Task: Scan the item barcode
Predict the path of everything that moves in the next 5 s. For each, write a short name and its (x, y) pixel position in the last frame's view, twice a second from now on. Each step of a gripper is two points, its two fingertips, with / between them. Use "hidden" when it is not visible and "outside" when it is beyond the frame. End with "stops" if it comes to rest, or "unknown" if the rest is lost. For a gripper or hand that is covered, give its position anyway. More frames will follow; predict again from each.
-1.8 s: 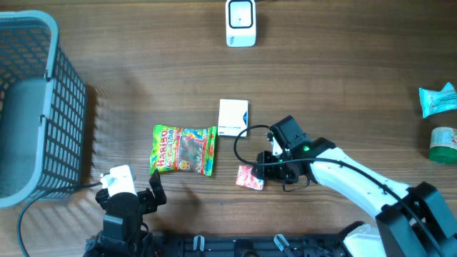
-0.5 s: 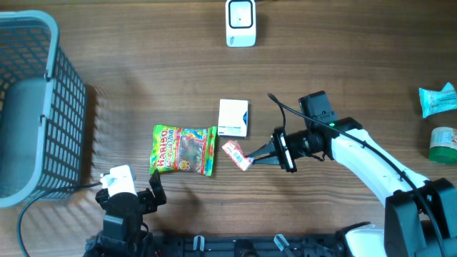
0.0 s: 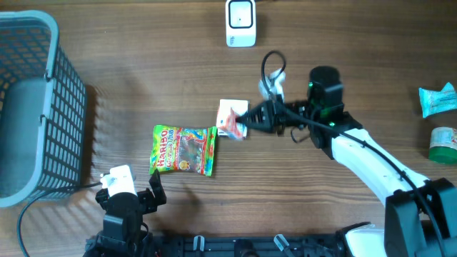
small red packet: (231, 124) (265, 16) hidden (234, 8) hidden (410, 100) stops
robot's right gripper: (238, 122)/(238, 122) (276, 18)/(277, 18) outside (245, 8)/(246, 7) (400, 48)/(402, 48) (424, 100)/(434, 108) (294, 63)/(316, 78) (224, 119)/(258, 119) (217, 122)/(249, 124) (223, 131)/(251, 132) (220, 135)/(245, 130)

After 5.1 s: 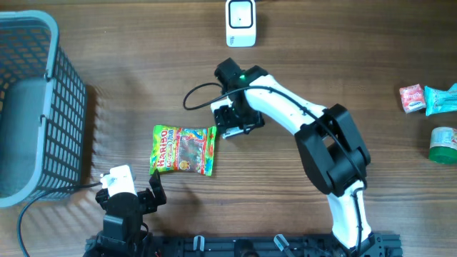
white and blue box: (228, 118) (238, 114) (239, 116) (227, 121) (208, 129) (216, 98) hidden hidden (247, 2) (244, 10) (240, 4)
robot's right gripper: (221, 131)/(248, 126) (223, 115)/(252, 106) (226, 111)/(249, 105) (213, 124)/(232, 121) (194, 126)/(204, 124) (201, 100)/(216, 90) (221, 28)/(239, 14) outside outside (232, 9)/outside (222, 13)/outside

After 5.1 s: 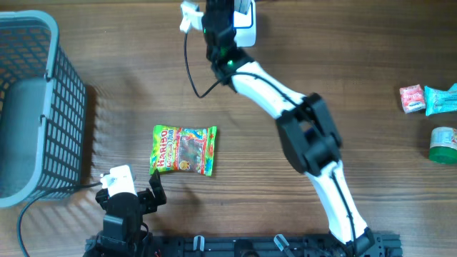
green Haribo candy bag: (183, 150) (183, 150) (183, 150) (183, 150) (183, 150) (173, 158) (170, 161) (165, 160) (210, 132) (256, 105) (260, 110)
teal packet: (443, 100) (443, 100) (447, 106) stops
robot's right gripper: outside (416, 10)/outside (453, 88)/outside (302, 52)/(332, 66) (179, 148)/(205, 129) (189, 172)/(196, 144) (196, 150)/(210, 129) (190, 167)/(194, 159) (265, 122)/(270, 122) (242, 91)/(274, 91) (258, 108)/(267, 108)

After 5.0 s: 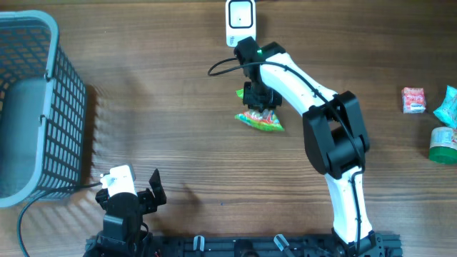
green Haribo candy bag: (260, 110) (259, 116) (261, 135) (237, 122) (216, 123) (216, 64) (217, 9) (245, 6) (323, 21) (382, 46) (414, 62)
robot's right gripper: (258, 108)/(267, 108) (247, 105)/(279, 107) (263, 140)/(264, 140) (233, 127)/(234, 129) (214, 127)/(214, 127) (200, 92)/(200, 92) outside outside (311, 4)/(313, 4) (422, 53)/(423, 54) (441, 2)/outside

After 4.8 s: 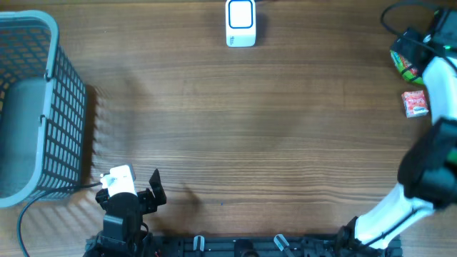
robot's left gripper: (119, 180)/(155, 172) (119, 180)/(155, 172) (119, 180)/(155, 172) (119, 180)/(155, 172) (119, 180)/(155, 172) (119, 180)/(155, 172) (113, 147)/(149, 139) (108, 138)/(146, 131) (113, 138)/(152, 134) stops
robot's right gripper: (408, 37)/(437, 59) (413, 113)/(456, 139) (402, 123)/(447, 143) (339, 131)/(381, 121) (323, 133)/(357, 130) (323, 133)/(357, 130) (323, 132)/(357, 129) (323, 132)/(357, 129) (323, 132)/(357, 129) (323, 132)/(357, 129) (322, 134)/(361, 128)

